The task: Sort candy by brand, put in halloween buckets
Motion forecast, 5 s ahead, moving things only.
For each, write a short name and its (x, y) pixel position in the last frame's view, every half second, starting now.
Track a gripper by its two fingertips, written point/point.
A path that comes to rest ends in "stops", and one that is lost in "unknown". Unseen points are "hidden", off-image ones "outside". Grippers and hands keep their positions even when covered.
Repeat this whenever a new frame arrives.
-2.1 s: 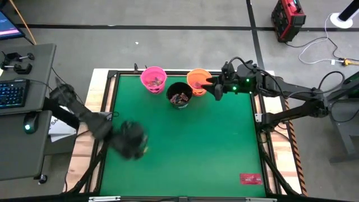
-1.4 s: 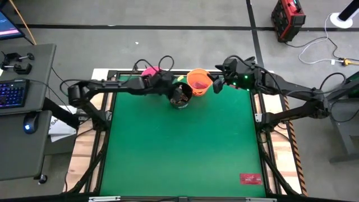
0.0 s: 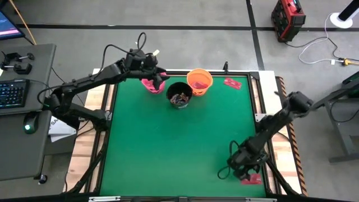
red wrapped candy bar: (251, 178) (252, 179) (244, 164) (221, 123) (197, 83) (192, 62) (197, 58) (196, 75) (198, 81) stops
robot's left gripper: (165, 71)/(169, 77) (166, 71)/(170, 76) (166, 70)/(170, 75) (165, 71)/(168, 76) (147, 64)/(150, 70) (147, 57)/(152, 62) (156, 49)/(163, 53) (147, 56)/(153, 60) (135, 71)/(139, 76) (137, 72)/(141, 75) (135, 65)/(139, 67)
robot's right gripper: (249, 181)/(257, 174) (252, 184)/(259, 176) (249, 176)/(250, 176) (207, 125)/(207, 125) (188, 76)/(188, 76) (194, 62)/(194, 62) (199, 56)/(199, 56) (199, 76)/(199, 76) (201, 83)/(205, 81) (225, 68)/(233, 67) (229, 81)/(236, 79)

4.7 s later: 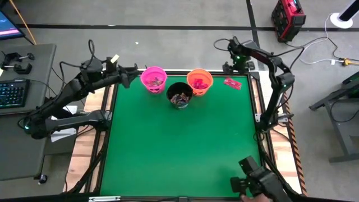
red wrapped candy bar: (233, 83) (233, 83) (231, 77) (216, 69) (199, 73) (200, 78) stops
robot's left gripper: (136, 69)/(140, 71) (136, 65)/(140, 67) (137, 65)/(141, 68) (138, 69)/(142, 73) (142, 76)/(145, 82) (152, 82)/(151, 88) (149, 101)/(149, 101) (146, 107)/(146, 107) (147, 111)/(147, 111) stops
robot's right gripper: (231, 75)/(239, 75) (228, 82)/(235, 81) (231, 84)/(232, 83) (212, 58)/(212, 58) (198, 67)/(201, 66) (205, 77)/(210, 73) (229, 103)/(229, 103) (237, 117)/(237, 117) (226, 124)/(226, 124) (221, 115)/(221, 115) (220, 121)/(220, 121)

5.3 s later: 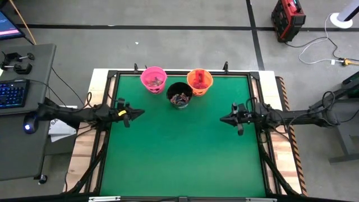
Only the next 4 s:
robot's right gripper: (220, 120)/(220, 120) (220, 124)/(220, 124) (228, 119)/(228, 119) stops

